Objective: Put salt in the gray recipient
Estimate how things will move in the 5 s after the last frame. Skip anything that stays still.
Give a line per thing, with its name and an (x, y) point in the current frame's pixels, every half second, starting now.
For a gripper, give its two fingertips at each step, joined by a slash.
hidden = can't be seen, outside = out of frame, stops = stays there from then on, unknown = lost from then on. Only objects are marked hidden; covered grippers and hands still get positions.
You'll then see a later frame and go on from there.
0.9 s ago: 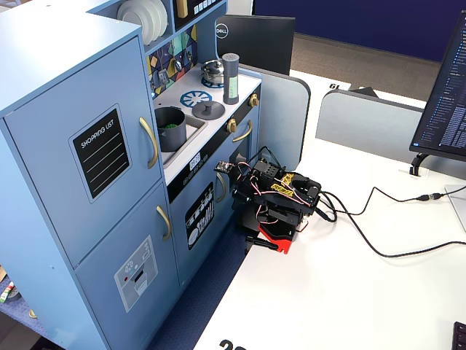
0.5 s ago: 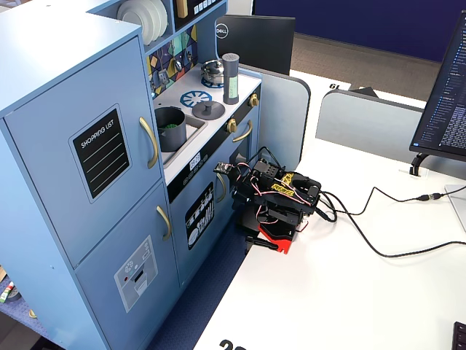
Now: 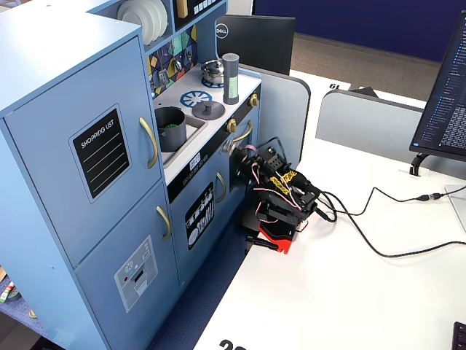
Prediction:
gray salt shaker with green label: (231, 79) (231, 79) (231, 79) (231, 79) (231, 79) (229, 77) (205, 77) (175, 81) (165, 82) (160, 82) (160, 82)
black robot gripper: (234, 183)/(237, 182) (237, 120)/(241, 120) (234, 101)/(244, 100) (221, 87)/(245, 83) (212, 77)/(237, 73) (218, 74)/(234, 71) (198, 80)/(204, 67) (170, 89)/(173, 67) (154, 95)/(167, 75) (151, 93)/(163, 72) (152, 94)/(163, 74)

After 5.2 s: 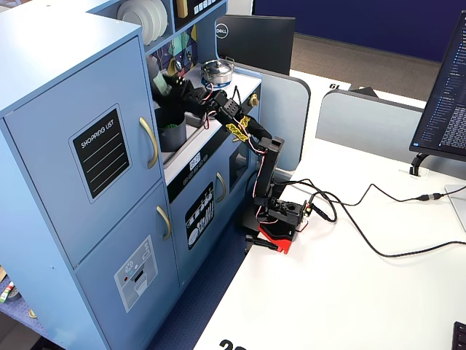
gray salt shaker with green label: (160, 82) (190, 72) (220, 61) (228, 70) (230, 76) stops
black robot gripper: (152, 95)/(163, 74) (180, 77)/(194, 65) (207, 59)/(225, 55) (216, 67)/(234, 64) (218, 73)/(235, 70) (215, 78)/(236, 72) (211, 82)/(238, 74) (208, 87)/(239, 76) (211, 130)/(234, 121) (215, 173)/(228, 166) (224, 202)/(229, 198)

